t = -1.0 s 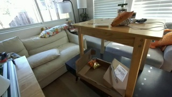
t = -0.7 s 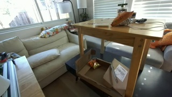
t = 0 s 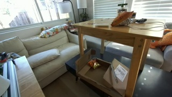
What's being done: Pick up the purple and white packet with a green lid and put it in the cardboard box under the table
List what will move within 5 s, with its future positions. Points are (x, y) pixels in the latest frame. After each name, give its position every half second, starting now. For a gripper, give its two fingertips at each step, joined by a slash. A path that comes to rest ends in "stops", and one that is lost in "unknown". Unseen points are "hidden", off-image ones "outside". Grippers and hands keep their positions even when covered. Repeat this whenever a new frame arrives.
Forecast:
purple and white packet with green lid: (122, 13) (122, 13) (122, 13) (122, 13) (122, 13) (122, 13) (122, 13) (122, 13) (122, 13) (121, 9) (109, 1)
gripper: outside outside outside outside outside outside (127, 2)/(124, 0) (123, 7)/(122, 5) (122, 9)/(122, 8) (121, 2)/(121, 2) outside

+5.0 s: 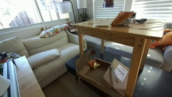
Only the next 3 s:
purple and white packet with green lid: (109, 1) (100, 7) (99, 31) (100, 34) (94, 47) (92, 57) (94, 63)
gripper: outside outside (99, 26)/(100, 24) (100, 24)/(102, 22) (92, 42)/(95, 40) (92, 51)/(95, 50) (94, 58)/(96, 57)

